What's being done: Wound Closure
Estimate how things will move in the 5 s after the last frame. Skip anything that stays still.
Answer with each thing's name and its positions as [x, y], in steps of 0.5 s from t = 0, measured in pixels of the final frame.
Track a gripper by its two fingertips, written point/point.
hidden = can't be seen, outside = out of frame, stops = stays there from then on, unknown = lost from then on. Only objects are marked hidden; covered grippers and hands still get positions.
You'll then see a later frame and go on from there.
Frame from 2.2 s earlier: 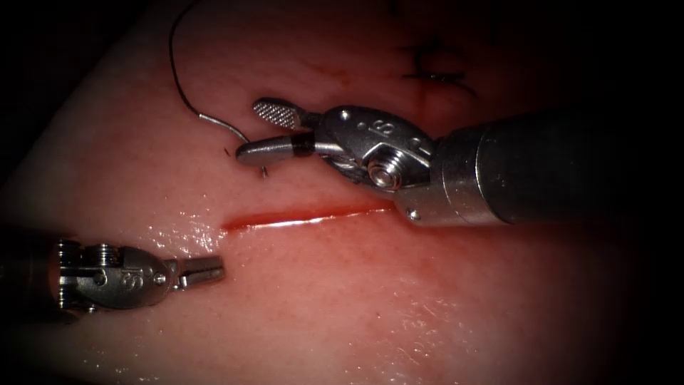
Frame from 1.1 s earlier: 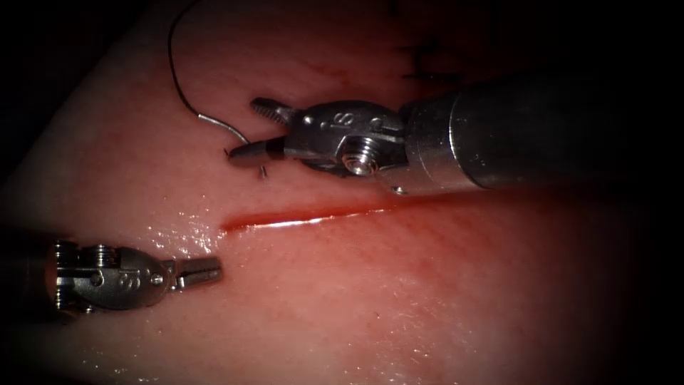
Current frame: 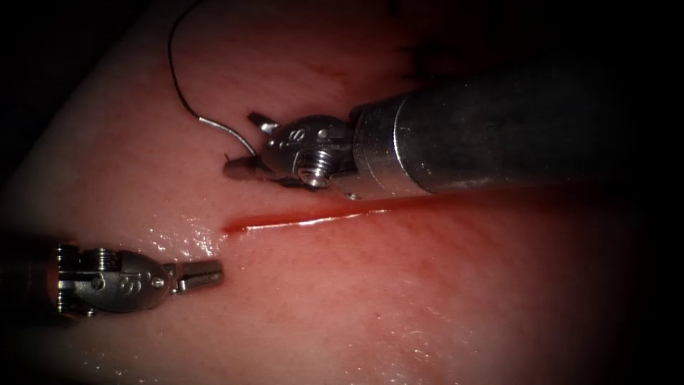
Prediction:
curved suture needle: [237, 139] [236, 140] [238, 143] [244, 135] [257, 133] [263, 132] [263, 127] [260, 124] [254, 126] [256, 138] [263, 161]
black suture thread: [174, 56] [172, 57] [166, 61] [172, 61] [189, 64] [197, 65] [204, 63] [221, 56] [224, 46] [226, 47] [237, 50]
left gripper: [220, 265]/[222, 278] [220, 265]/[222, 278] [225, 264]/[227, 277] [247, 261]/[249, 274] [287, 258]/[289, 271] [304, 259]/[305, 273] [297, 265]/[298, 277] [288, 270]/[288, 282] [282, 273]/[282, 286] stops
right gripper: [249, 115]/[224, 169] [246, 121]/[222, 164] [238, 133]/[226, 154] [239, 121]/[230, 144] [243, 114]/[237, 136] [242, 107]/[238, 128] [236, 96]/[234, 117] [226, 89]/[225, 108] [219, 90]/[217, 108] [222, 99]/[220, 116] [232, 112]/[229, 129]

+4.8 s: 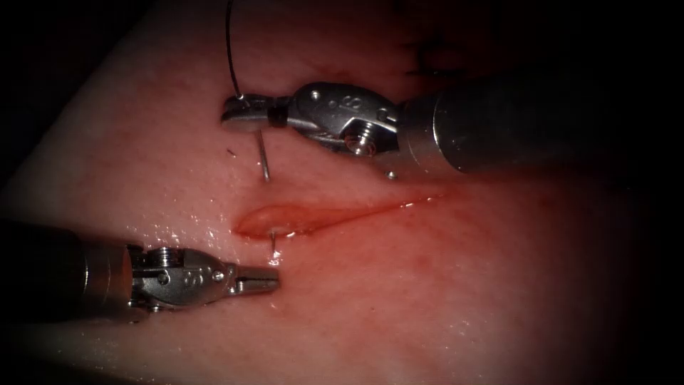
curved suture needle: [259, 151] [269, 178] [269, 208] [271, 206] [267, 202] [263, 195] [265, 214] stops
black suture thread: [229, 49] [250, 52] [250, 62] [251, 63] [227, 63] [218, 57] [233, 65] [239, 67] stops
left gripper: [278, 274]/[278, 287] [276, 274]/[276, 287] [276, 273]/[276, 286] [277, 271]/[277, 283] [275, 271]/[275, 283] [277, 271]/[277, 283] [277, 273]/[277, 286] [274, 272]/[274, 285] [271, 271]/[271, 284] [265, 258]/[266, 285] [264, 240]/[268, 288]
right gripper: [226, 103]/[222, 120] [243, 126]/[239, 142] [242, 143]/[238, 163] [257, 113]/[252, 157] [240, 104]/[235, 149] [231, 118]/[228, 134] [240, 138]/[237, 155] [249, 149]/[243, 172] [258, 160]/[249, 189] [280, 150]/[271, 183] [299, 136]/[292, 171]

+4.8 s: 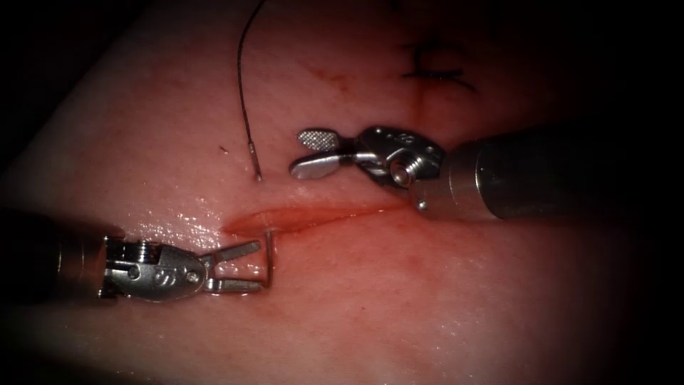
curved suture needle: [264, 214] [273, 215] [280, 215] [284, 217] [286, 217] [283, 214] [282, 212] [282, 213] [283, 215] [282, 215] [278, 222]
black suture thread: [240, 68] [246, 69] [249, 70] [253, 71] [256, 70] [257, 68] [261, 68] [264, 70] [264, 75] [275, 82] [290, 88]
left gripper: [259, 246]/[262, 287] [271, 231]/[277, 291] [285, 234]/[291, 290] [292, 232]/[300, 295] [300, 228]/[309, 300] [314, 245]/[320, 295] [320, 250]/[324, 286] [318, 253]/[319, 275] [313, 246]/[313, 267] [308, 237]/[306, 255] [303, 247]/[300, 262]

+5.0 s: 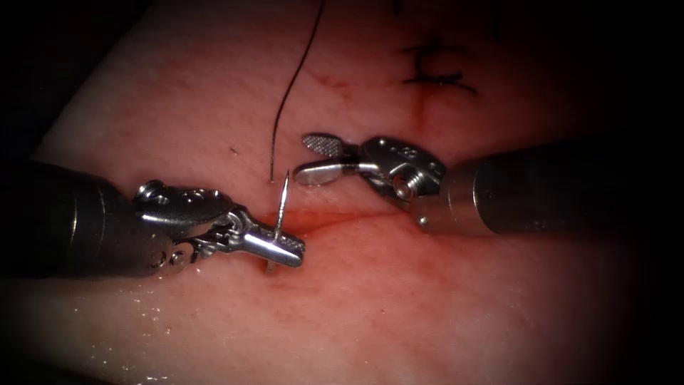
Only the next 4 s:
curved suture needle: [278, 222] [245, 221] [230, 182] [207, 127] [188, 54] [194, 27] [203, 63] [212, 98] [217, 120]
black suture thread: [290, 88] [289, 115] [286, 107] [278, 107] [268, 113] [268, 114] [267, 116] stops
left gripper: [303, 247]/[300, 262] [275, 218]/[275, 224] [261, 184]/[253, 207] [240, 132]/[233, 167] [224, 51]/[226, 85] [230, 22]/[233, 53] [232, 78]/[234, 106] [234, 133]/[236, 160] [235, 167]/[237, 192]
right gripper: [301, 140]/[294, 175] [301, 140]/[293, 175] [302, 141]/[294, 176] [303, 142]/[295, 177] [305, 142]/[296, 179] [308, 144]/[299, 180] [315, 147]/[308, 185] [323, 151]/[316, 190] [327, 153]/[321, 192]

